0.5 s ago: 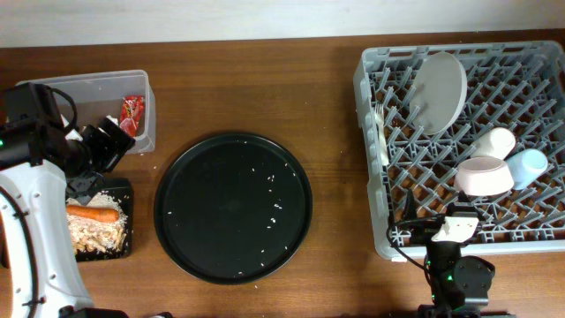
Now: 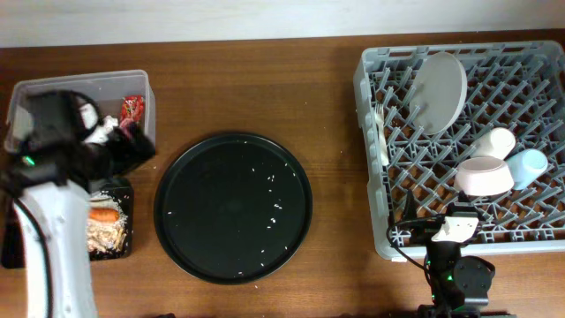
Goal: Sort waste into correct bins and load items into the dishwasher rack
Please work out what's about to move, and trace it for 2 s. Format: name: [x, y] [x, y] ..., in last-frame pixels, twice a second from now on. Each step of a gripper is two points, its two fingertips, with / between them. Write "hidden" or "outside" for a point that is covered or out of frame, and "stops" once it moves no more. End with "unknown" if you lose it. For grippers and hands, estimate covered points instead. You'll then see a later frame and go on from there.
robot's left gripper: [111, 170]/[150, 142] [159, 201]/[199, 196] [158, 198]/[205, 205] [130, 204]/[180, 200] [129, 204]/[179, 200]

